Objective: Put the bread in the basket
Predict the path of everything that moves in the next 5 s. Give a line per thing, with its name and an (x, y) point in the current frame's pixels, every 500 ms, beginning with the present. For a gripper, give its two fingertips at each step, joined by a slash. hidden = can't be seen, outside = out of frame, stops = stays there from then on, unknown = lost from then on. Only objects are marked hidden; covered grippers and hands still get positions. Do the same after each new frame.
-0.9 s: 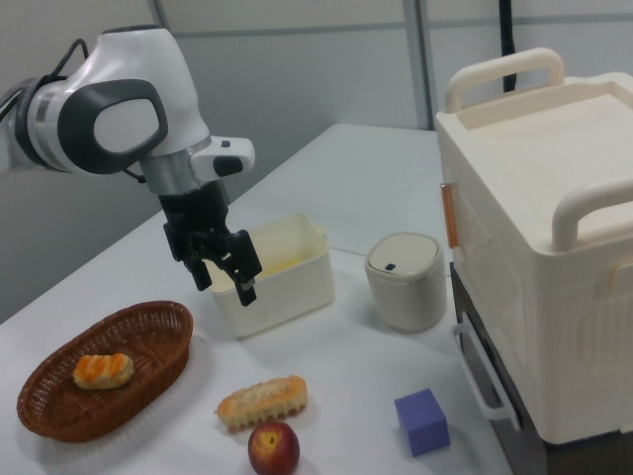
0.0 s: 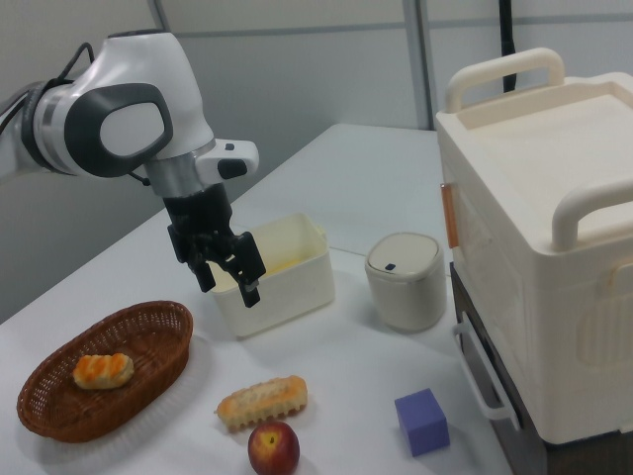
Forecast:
long ridged bread: (262, 402) (262, 402) (262, 402) (262, 402) (262, 402) (261, 402) (258, 402) (255, 401) (209, 373) (164, 344) (156, 342)
gripper: (253, 303)/(213, 289) (260, 303)/(220, 289) (270, 313)/(229, 300) (275, 321)/(234, 308) (281, 362)/(249, 342) (283, 390)/(264, 364) (284, 405)/(267, 378) (280, 404)/(272, 392) (249, 377)/(242, 369) (191, 333)/(179, 326) (136, 315)/(120, 310)

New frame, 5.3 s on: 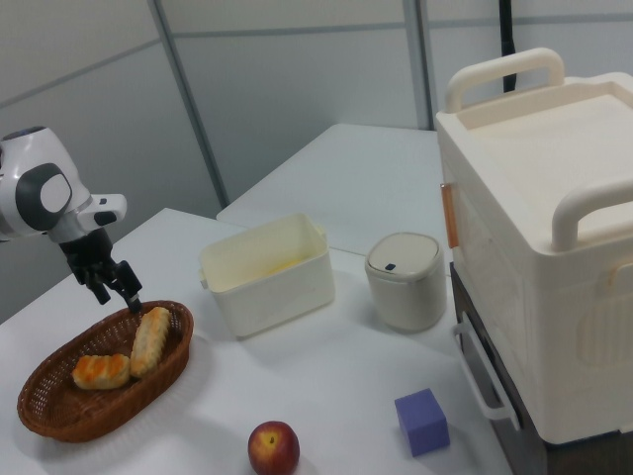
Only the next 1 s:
gripper: (138, 310)/(109, 302) (199, 285)/(168, 276) (267, 290)/(233, 275)

